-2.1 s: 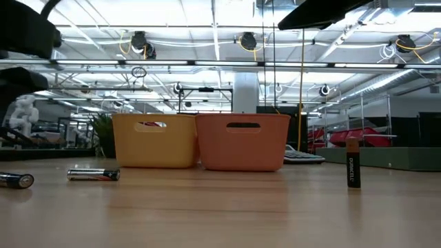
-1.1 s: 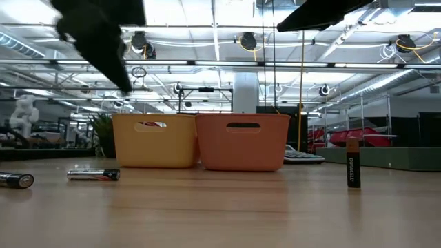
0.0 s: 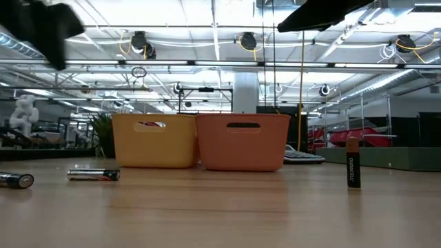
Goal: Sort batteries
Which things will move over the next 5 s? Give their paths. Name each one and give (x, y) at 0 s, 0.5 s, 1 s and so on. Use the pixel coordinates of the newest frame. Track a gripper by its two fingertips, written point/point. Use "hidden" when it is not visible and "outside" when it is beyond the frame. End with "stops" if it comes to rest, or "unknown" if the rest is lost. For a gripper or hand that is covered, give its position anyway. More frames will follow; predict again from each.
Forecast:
silver and black battery: (12, 180) (12, 180) (12, 180) (12, 180) (12, 180) (29, 178) (44, 177) (20, 179) (24, 178) (39, 177) (35, 177)
silver and black battery: hidden hidden hidden hidden hidden (1, 176) (6, 174) (14, 172) (20, 170) stops
silver and black battery: hidden hidden hidden hidden hidden hidden (101, 107) (145, 117) hidden hidden hidden
robot's left gripper: (69, 67)/(31, 38) (9, 110)/outside (3, 125)/outside (7, 142)/outside (4, 150)/outside outside (78, 106)/(73, 106) (160, 101)/(162, 101) (164, 84)/(159, 83) (66, 119)/(4, 117) (57, 174)/outside

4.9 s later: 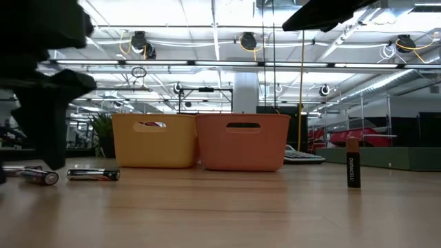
silver and black battery: (39, 176) (21, 179) (33, 154) (137, 100) (156, 112) hidden hidden hidden hidden hidden hidden
silver and black battery: (93, 175) (93, 175) (93, 175) (93, 175) (93, 175) (93, 175) (93, 175) (93, 175) (101, 166) (140, 118) hidden
robot's left gripper: (56, 168)/outside (2, 204)/outside (29, 162)/(23, 163) (147, 91)/(146, 91) (161, 115)/(161, 116) (166, 104)/(164, 107) (135, 117)/(123, 113) (110, 168)/(90, 171) (102, 190)/(99, 191) (155, 94)/(155, 94) (164, 90)/(164, 91)

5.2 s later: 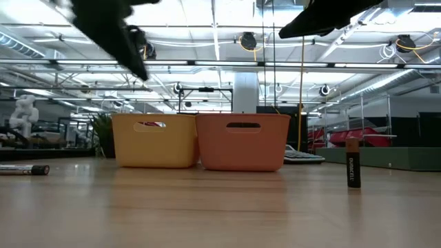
silver and black battery: (23, 170) (23, 170) (41, 155) (107, 99) (155, 85) hidden hidden hidden hidden hidden hidden
robot's left gripper: (149, 80)/(140, 73) (57, 135)/(29, 140) (33, 185)/(15, 190) (100, 114)/(98, 114) (167, 87)/(167, 87) (178, 76)/(179, 72) outside outside outside (37, 129)/(34, 130) (152, 68)/(152, 68)
robot's right gripper: (281, 33)/(281, 34) (280, 28)/(279, 30) (279, 28)/(279, 30) (278, 25)/(277, 27) (277, 22)/(277, 24) (279, 26)/(279, 28) (281, 30)/(280, 32) (280, 27)/(279, 29) (279, 26)/(279, 28) (279, 25)/(279, 27) (285, 44)/(284, 46)

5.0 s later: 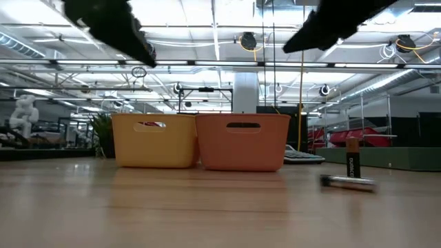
silver and black battery: (348, 183) (369, 183) (369, 183) (369, 183) (362, 182) (311, 157) (216, 97) (178, 61) hidden hidden hidden
black and copper Duracell battery: (354, 163) (364, 177) (376, 177) (370, 177) (356, 175) (335, 173) (302, 170) (280, 168) (271, 168) stops
orange plastic bin: (243, 142) (243, 142) (243, 142) (243, 142) (243, 142) (239, 142) (233, 142) stops
robot's left gripper: (152, 68)/(152, 68) (189, 62)/(186, 60) (198, 75)/(196, 72) (192, 78)/(190, 73) (189, 81)/(186, 77) (183, 76)/(178, 73) (162, 28)/(155, 21) (145, 41)/(139, 39) (138, 37)/(142, 38) (140, 41)/(140, 40) (144, 33)/(143, 29)
robot's right gripper: (285, 44)/(284, 46) (376, 39)/(359, 51) (376, 138)/(355, 142) (352, 147)/(337, 148) (362, 194)/(346, 189) (328, 190)/(327, 190) (195, 72)/(195, 73) (173, 61)/(174, 61) (172, 44)/(175, 49) (210, 45)/(206, 57) (285, 123)/(282, 126)

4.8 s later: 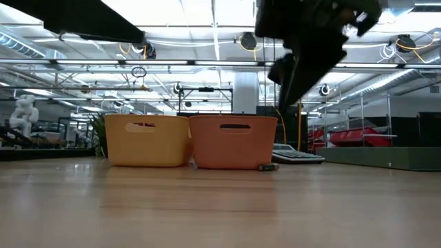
robot's left gripper: (142, 38)/(141, 35) (143, 35)/(141, 31) (143, 35)/(140, 30) (142, 35)/(139, 30) (141, 38)/(137, 33) (146, 46)/(144, 43) (146, 47)/(143, 43) (145, 48)/(142, 44) (145, 50)/(142, 47) stops
robot's right gripper: (284, 101)/(277, 107) (291, 150)/(286, 148) (284, 163)/(283, 159) (288, 168)/(290, 166) (285, 154)/(285, 155) (278, 160)/(277, 160) (275, 157)/(274, 156) (273, 159)/(271, 160) (277, 166)/(274, 167) (274, 158)/(270, 160) (272, 179)/(268, 178)

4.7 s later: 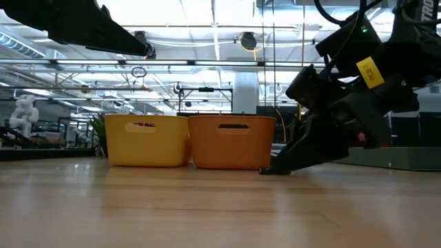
black and copper Duracell battery: (274, 171) (273, 171) (263, 123) (272, 156) (271, 144) (240, 99) (232, 92) hidden hidden hidden hidden
robot's left gripper: (147, 51)/(144, 48) (147, 51)/(144, 48) (146, 52)/(143, 49) (146, 53)/(143, 50) (144, 55)/(143, 55) (150, 61)/(153, 63) (151, 37)/(156, 35) (126, 58)/(129, 57) (129, 71)/(129, 71) (119, 74)/(119, 74) (108, 75)/(108, 75)
robot's right gripper: (275, 166)/(270, 167) (274, 188)/(273, 188) (261, 136)/(260, 136) (257, 134)/(256, 135) (262, 122)/(261, 122) (236, 80)/(236, 80) (218, 89)/(219, 94) (260, 72)/(260, 77) (293, 79)/(293, 82) (317, 83)/(317, 85) (330, 76)/(329, 78)

